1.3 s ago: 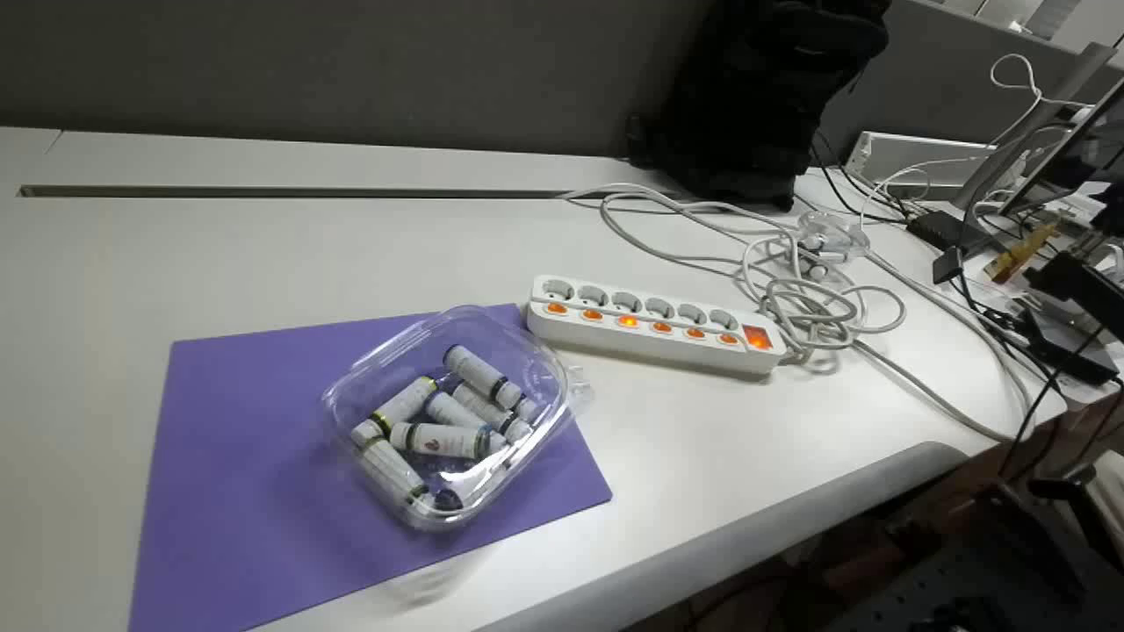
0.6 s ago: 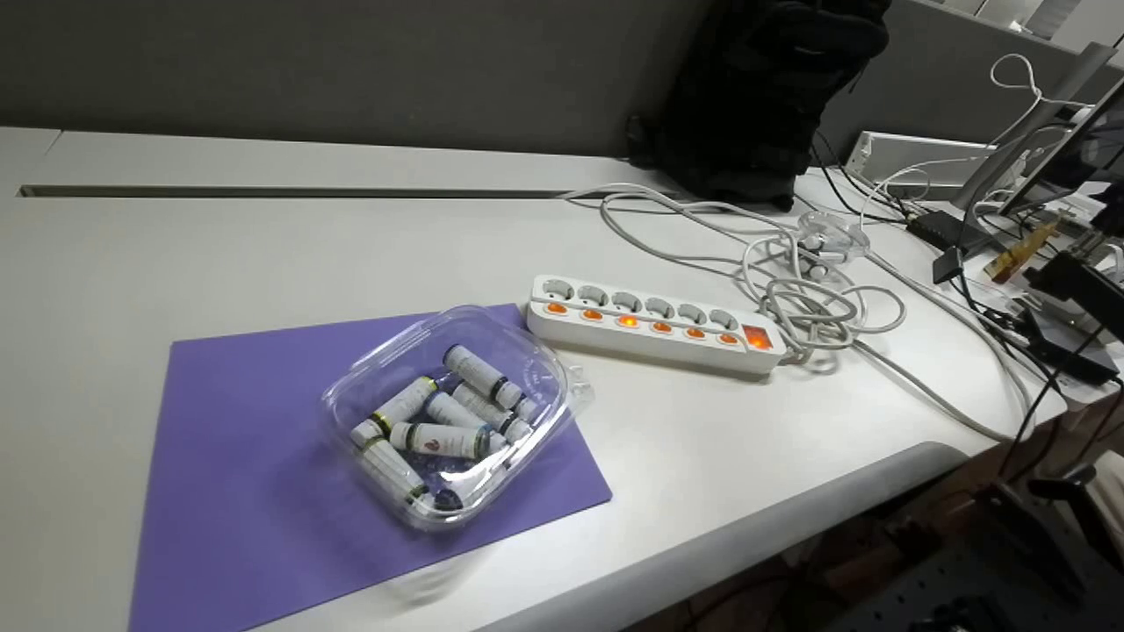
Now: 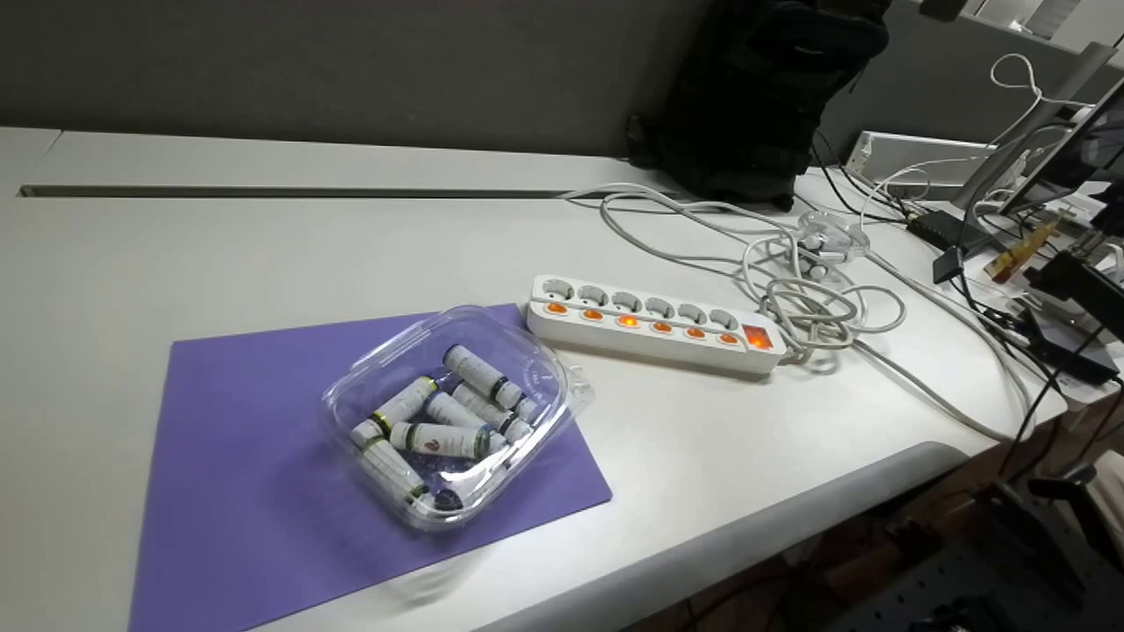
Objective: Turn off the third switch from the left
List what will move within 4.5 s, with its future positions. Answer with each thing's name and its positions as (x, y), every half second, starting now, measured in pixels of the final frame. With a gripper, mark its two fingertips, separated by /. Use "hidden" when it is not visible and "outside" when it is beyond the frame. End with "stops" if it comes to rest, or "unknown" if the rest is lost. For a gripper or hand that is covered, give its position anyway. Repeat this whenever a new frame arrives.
black robot gripper: (933, 18)/(943, 21) (858, 104)/(868, 107) (784, 190)/(793, 194) (733, 250)/(742, 254) (721, 260)/(729, 263) (695, 276)/(702, 279) (663, 298)/(670, 301) (638, 317)/(645, 320) stops

